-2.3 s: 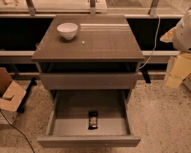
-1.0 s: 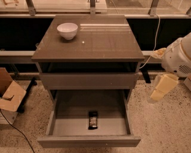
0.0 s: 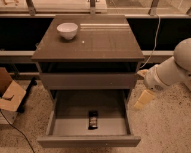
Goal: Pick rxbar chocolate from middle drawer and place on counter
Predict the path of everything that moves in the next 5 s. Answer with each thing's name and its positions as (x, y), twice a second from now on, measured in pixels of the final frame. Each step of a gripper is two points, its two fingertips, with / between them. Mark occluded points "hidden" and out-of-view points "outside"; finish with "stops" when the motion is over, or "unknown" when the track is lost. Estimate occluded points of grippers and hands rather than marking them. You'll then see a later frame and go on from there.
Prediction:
robot gripper with yellow fingers: (135, 109)/(138, 73) (133, 110)/(136, 74) (127, 111)/(131, 78) (122, 117)/(127, 86) (117, 123)/(122, 95) (114, 124)/(119, 99) (110, 123)/(116, 100) (104, 124)/(111, 101) (97, 127)/(105, 103) (93, 128)/(100, 105) (90, 129)/(97, 106)

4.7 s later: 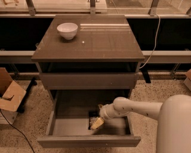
black rxbar chocolate bar: (93, 120) (93, 120) (93, 120) (93, 118) (94, 116) (93, 119) (92, 126) stops
robot gripper with yellow fingers: (91, 129)/(98, 105) (90, 129)/(97, 106) (90, 129)/(97, 108) (90, 125)/(97, 109) (91, 122)/(96, 110) (91, 120)/(96, 110) (93, 115)/(94, 113) (93, 115)/(94, 113) (91, 117)/(92, 114) (87, 121)/(91, 112) (83, 129)/(93, 110)

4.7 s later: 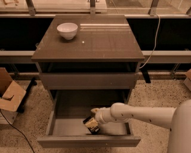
robot gripper with yellow fingers: (85, 125)/(91, 110) (82, 131)/(93, 109) (81, 133)/(94, 110) (81, 132)/(94, 110) (82, 128)/(93, 110) (83, 125)/(92, 111) (84, 123)/(91, 112) (86, 121)/(90, 113) (85, 121)/(90, 113) stops

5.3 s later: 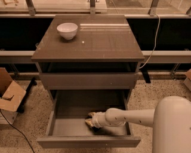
robot gripper with yellow fingers: (85, 121)/(88, 114) (82, 127)/(89, 114) (80, 134)/(92, 112) (81, 133)/(95, 111) (84, 131)/(97, 109) (85, 132)/(100, 110) (84, 132)/(99, 111) (85, 127)/(99, 111) (87, 124)/(97, 111) (89, 121)/(96, 112) (89, 120)/(95, 112)

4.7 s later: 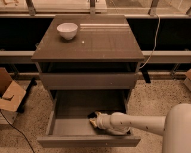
robot gripper with yellow fingers: (90, 120)/(95, 112) (89, 120)/(95, 112) (89, 120)/(95, 112) (89, 120)/(95, 112) (88, 121)/(94, 113) (88, 122)/(94, 113) (88, 121)/(94, 113) (89, 120)/(94, 114) (89, 120)/(93, 114) (89, 120)/(93, 114) (87, 123)/(93, 114)

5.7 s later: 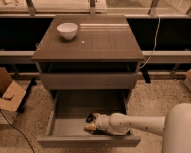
robot gripper with yellow fingers: (85, 128)/(93, 114) (84, 131)/(98, 112) (85, 131)/(100, 110) (86, 131)/(101, 108) (85, 130)/(100, 108) (84, 129)/(100, 108) (84, 129)/(100, 108) (86, 123)/(95, 112) (87, 121)/(92, 113) (87, 120)/(91, 115) (88, 118)/(89, 116)

